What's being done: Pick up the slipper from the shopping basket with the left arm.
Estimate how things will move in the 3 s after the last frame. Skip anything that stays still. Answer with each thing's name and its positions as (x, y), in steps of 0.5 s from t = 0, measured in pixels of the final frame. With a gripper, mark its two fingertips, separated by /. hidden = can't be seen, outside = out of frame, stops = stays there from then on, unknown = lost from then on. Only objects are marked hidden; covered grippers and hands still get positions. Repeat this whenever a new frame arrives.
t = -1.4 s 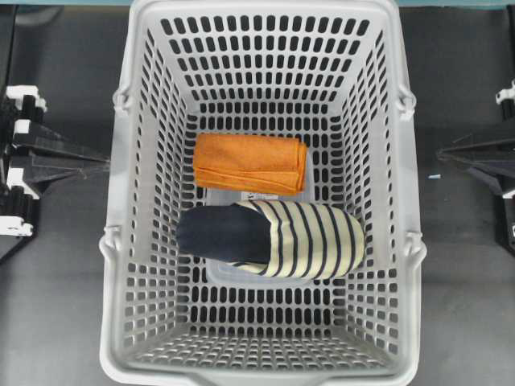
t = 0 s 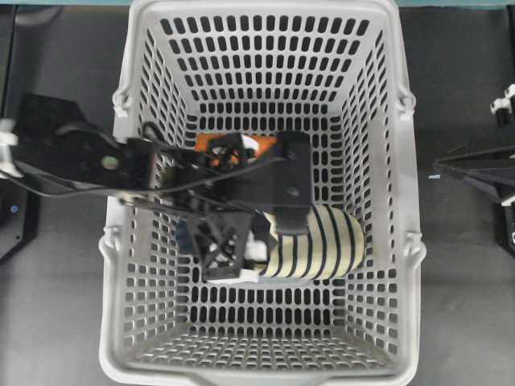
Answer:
striped slipper with navy insole: (270, 240) (273, 237) (276, 233) (279, 230) (282, 224) (282, 220) (280, 218)
left gripper: (240, 197)/(236, 259) (243, 199)/(239, 253) (247, 201)/(242, 247) (250, 201)/(244, 241) (252, 196)/(244, 236) (254, 191)/(246, 232) (258, 187)/(250, 228)

